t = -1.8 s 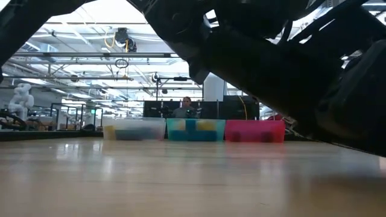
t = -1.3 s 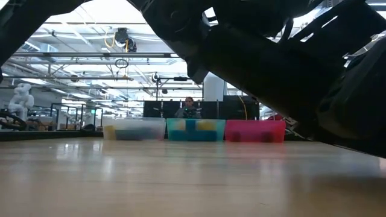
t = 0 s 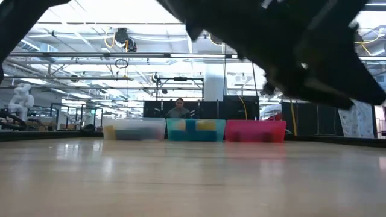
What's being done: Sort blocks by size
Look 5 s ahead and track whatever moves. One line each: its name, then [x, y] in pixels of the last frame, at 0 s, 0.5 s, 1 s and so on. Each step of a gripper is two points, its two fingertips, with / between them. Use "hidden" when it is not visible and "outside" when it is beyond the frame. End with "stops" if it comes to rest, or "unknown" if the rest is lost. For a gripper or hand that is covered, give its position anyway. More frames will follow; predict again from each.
robot's left gripper: [362, 110]/outside [321, 85]/[344, 86] [303, 91]/[322, 95] [289, 121]/[306, 130] [279, 138]/[295, 148] [280, 138]/[295, 147] [279, 138]/[295, 149] [269, 147]/[283, 160] stops
robot's right gripper: outside outside [296, 110]/[296, 108] [258, 110]/[261, 109] [261, 121]/[267, 119] [267, 112]/[277, 111] [324, 107]/[324, 104] outside/[371, 96] outside outside outside

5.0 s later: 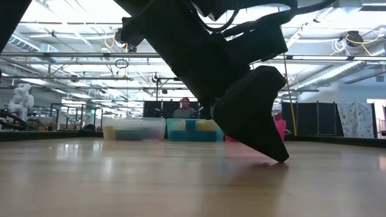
small dark block: hidden hidden hidden [269, 77] hidden hidden [250, 136] [250, 136] [250, 136] hidden hidden
robot's left gripper: [266, 148]/[280, 161] [260, 149]/[275, 159] [242, 144]/[254, 156] [233, 142]/[244, 154] [233, 140]/[244, 153] [233, 142]/[243, 155] [230, 145]/[241, 158] [232, 145]/[243, 158] [233, 145]/[244, 158] [240, 143]/[251, 156] [242, 142]/[252, 155]
robot's right gripper: outside outside outside [293, 78]/[295, 78] [254, 87]/[258, 88] [251, 118]/[256, 117] [251, 115]/[259, 115] [272, 92]/[279, 95] [306, 82]/[309, 88] [350, 83]/[349, 90] outside

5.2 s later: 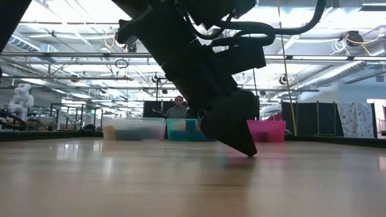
robot's left gripper: [242, 141]/[252, 155] [246, 141]/[257, 154] [246, 141]/[257, 153] [246, 140]/[257, 153] [248, 140]/[260, 152] stops
robot's right gripper: outside outside outside outside outside outside outside outside outside [343, 83]/[335, 82] [258, 79]/[261, 79]

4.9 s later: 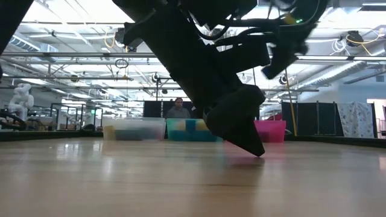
small dark blue block: [270, 72] hidden hidden hidden hidden hidden hidden hidden hidden [248, 133] [248, 133]
robot's left gripper: [250, 139]/[261, 151] [247, 142]/[257, 155] [241, 144]/[250, 158] [240, 145]/[249, 159] [239, 146]/[249, 159] [239, 146]/[249, 160] [242, 144]/[252, 157] [244, 142]/[255, 155] [253, 142]/[264, 153] [226, 114]/[234, 123] [203, 57]/[207, 61]
robot's right gripper: [270, 78]/[273, 78] [244, 109]/[249, 109] [245, 121]/[252, 121] [268, 101]/[274, 103] [320, 91]/[321, 94] outside outside outside outside [357, 105]/[344, 103] [263, 83]/[262, 82]

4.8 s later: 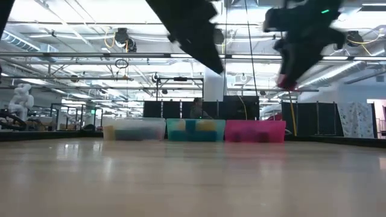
robot's left gripper: [217, 71]/[224, 76] [185, 60]/[189, 64] [161, 88]/[165, 89] [150, 102]/[154, 105] [149, 84]/[152, 83] [130, 44]/[129, 41] [115, 53]/[115, 53] [106, 59]/[106, 59] [98, 52]/[98, 52] [94, 51]/[94, 51] [94, 48]/[94, 48]
robot's right gripper: [287, 89]/[282, 88] [243, 95]/[244, 94] [235, 123]/[237, 122] [229, 109]/[234, 110] [229, 61]/[231, 66] [254, 19]/[253, 19] [273, 9]/[273, 9] [289, 16]/[289, 16] [292, 27]/[292, 27] [297, 43]/[297, 43] [300, 60]/[300, 60]

